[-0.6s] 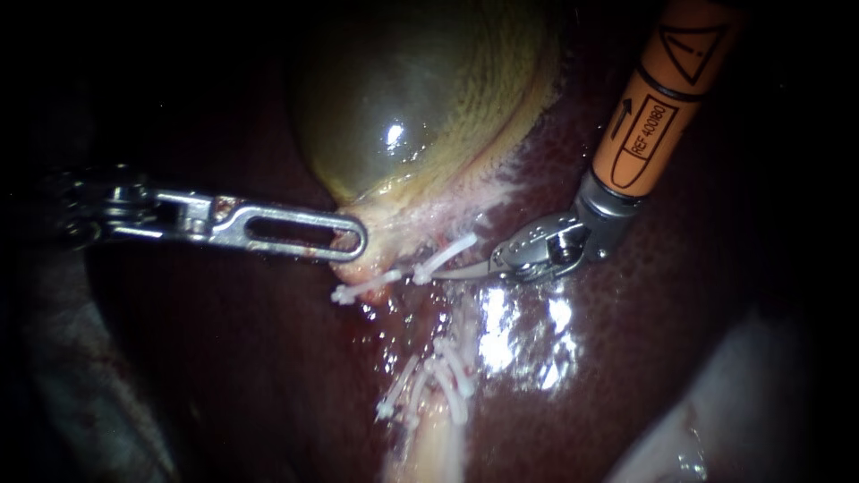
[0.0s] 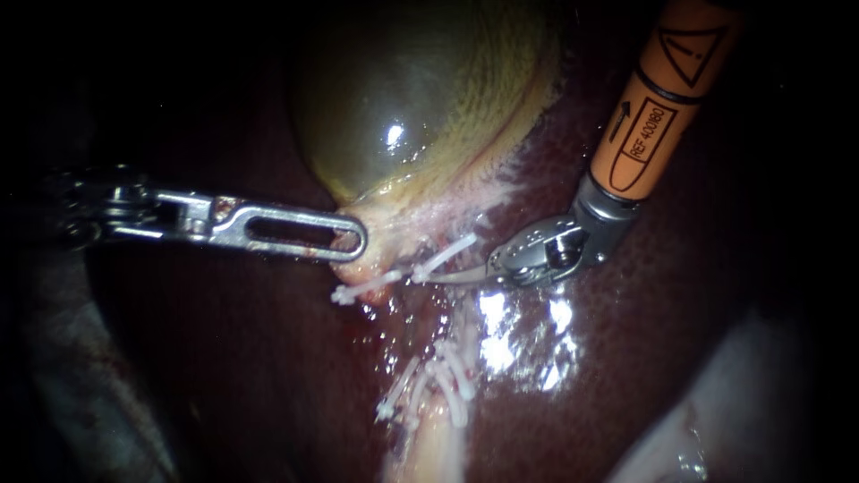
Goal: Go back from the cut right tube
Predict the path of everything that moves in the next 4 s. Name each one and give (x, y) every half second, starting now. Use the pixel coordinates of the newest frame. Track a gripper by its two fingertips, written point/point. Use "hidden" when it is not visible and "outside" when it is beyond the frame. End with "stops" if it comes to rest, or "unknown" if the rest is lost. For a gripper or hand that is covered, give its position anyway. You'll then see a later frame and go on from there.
green gallbladder: (419, 110) (419, 110) (419, 110) (420, 111) (421, 112) (425, 115) (432, 119) stops
left gripper: (366, 237)/(362, 241) (366, 238)/(362, 242) (367, 239)/(363, 243) (369, 241)/(365, 246) (371, 243)/(367, 249) (388, 256)/(384, 261) (414, 271)/(410, 276) (432, 271)/(428, 276) (435, 271)/(431, 276)
right gripper: (428, 278)/(424, 282) (438, 273)/(422, 301) (452, 269)/(428, 317) (481, 265)/(470, 317) (510, 262)/(511, 318) (519, 260)/(525, 318) stops

